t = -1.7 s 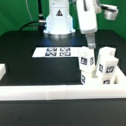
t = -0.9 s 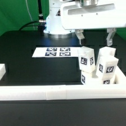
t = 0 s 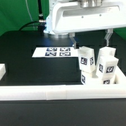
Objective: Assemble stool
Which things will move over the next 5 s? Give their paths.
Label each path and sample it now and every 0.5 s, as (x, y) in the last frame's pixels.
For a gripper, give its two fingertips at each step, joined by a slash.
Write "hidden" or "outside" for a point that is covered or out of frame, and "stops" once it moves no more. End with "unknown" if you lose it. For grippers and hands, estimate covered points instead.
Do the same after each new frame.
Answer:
white stool leg: (87, 61) (87, 61) (86, 61) (85, 60) (84, 59) (84, 59) (84, 59) (84, 59) (83, 59) (83, 59) (84, 59)
white stool leg: (107, 69) (107, 69) (107, 69) (104, 69) (100, 68) (100, 68) (100, 68) (100, 68) (99, 68) (98, 68) (97, 68)
round white stool seat: (98, 78) (98, 78) (98, 78) (97, 77) (95, 76) (95, 76) (95, 76) (95, 76) (94, 76) stops
gripper: (79, 48)/(102, 46) (78, 51)/(98, 47) (77, 54)/(96, 51) (83, 54)/(89, 53) (86, 54)/(86, 54) (83, 54)/(90, 53) (76, 55)/(95, 52) (74, 55)/(93, 53) (78, 55)/(90, 54) (78, 55)/(89, 54) (78, 54)/(90, 55)

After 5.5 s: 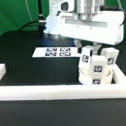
white stool leg: (87, 59) (90, 59) (92, 60) (95, 60) (96, 60) stops
white stool leg: (98, 68) (96, 68) (94, 68) (92, 68) (90, 68) (91, 69) stops
white stool leg: (109, 61) (111, 62) (112, 62) (113, 64) (113, 65) stops
round white stool seat: (96, 76) (97, 77) (98, 77) (98, 77) (98, 77) stops
gripper: (82, 54)/(91, 56) (84, 54)/(92, 56) (88, 54)/(90, 57) (92, 53)/(89, 57) (95, 52)/(90, 57) (98, 46)/(91, 53) (94, 45)/(97, 51) (91, 46)/(108, 48) (87, 48)/(108, 48) (84, 51)/(105, 48) (82, 55)/(100, 50)

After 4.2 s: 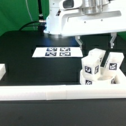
white stool leg: (91, 69) (91, 69) (91, 69) (91, 69) (91, 69) (91, 69) (89, 68) (88, 68) (86, 66) (86, 66) (86, 65)
white stool leg: (113, 66) (113, 66) (113, 66) (113, 66) (113, 66) (113, 66) (113, 67) (112, 67) (111, 68) stops
gripper: (85, 50)/(107, 48) (83, 52)/(104, 48) (83, 57)/(99, 52) (87, 56)/(96, 53) (87, 56)/(96, 54) (88, 54)/(99, 55) (90, 54)/(101, 56) (93, 53)/(101, 57) (98, 54)/(100, 57) (100, 54)/(99, 57) (107, 54)/(101, 57)

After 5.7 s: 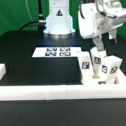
white stool leg: (98, 60) (98, 60) (98, 60) (98, 60) (98, 60) (98, 60) (98, 60) (99, 60) (99, 60) (100, 60) (102, 60)
white stool leg: (86, 65) (86, 65) (86, 65) (86, 65) (86, 65) (86, 65) (86, 65) (86, 65) (85, 65) (84, 64) (83, 61)
white stool leg: (110, 69) (110, 69) (110, 69) (110, 69) (110, 69) (110, 69) (110, 69) (110, 69) (109, 69) (106, 69) (100, 68)
round white stool seat: (98, 78) (98, 78) (98, 78) (98, 78) (98, 78) (98, 78) (98, 78) (98, 78) (98, 78) (97, 77) (95, 77)
gripper: (111, 45)/(103, 50) (107, 46)/(110, 50) (107, 45)/(125, 47) (98, 47)/(122, 46) (92, 49)/(113, 46) (96, 52)/(111, 47) (95, 54)/(108, 48) (98, 56)/(110, 50) (100, 54)/(107, 52) (96, 53)/(107, 53) (97, 53)/(108, 54)

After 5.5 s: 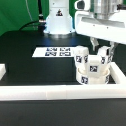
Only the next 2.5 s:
white stool leg: (104, 60) (109, 60) (110, 60) (109, 61) stops
white stool leg: (82, 59) (85, 57) (90, 55) (93, 55) stops
white stool leg: (94, 68) (92, 66) (89, 64) (86, 63) stops
round white stool seat: (93, 76) (95, 74) (96, 73) stops
gripper: (99, 52)/(108, 55) (103, 51)/(107, 55) (107, 51)/(108, 55) (109, 53)/(105, 55) (110, 52)/(104, 56) (113, 41)/(106, 46)

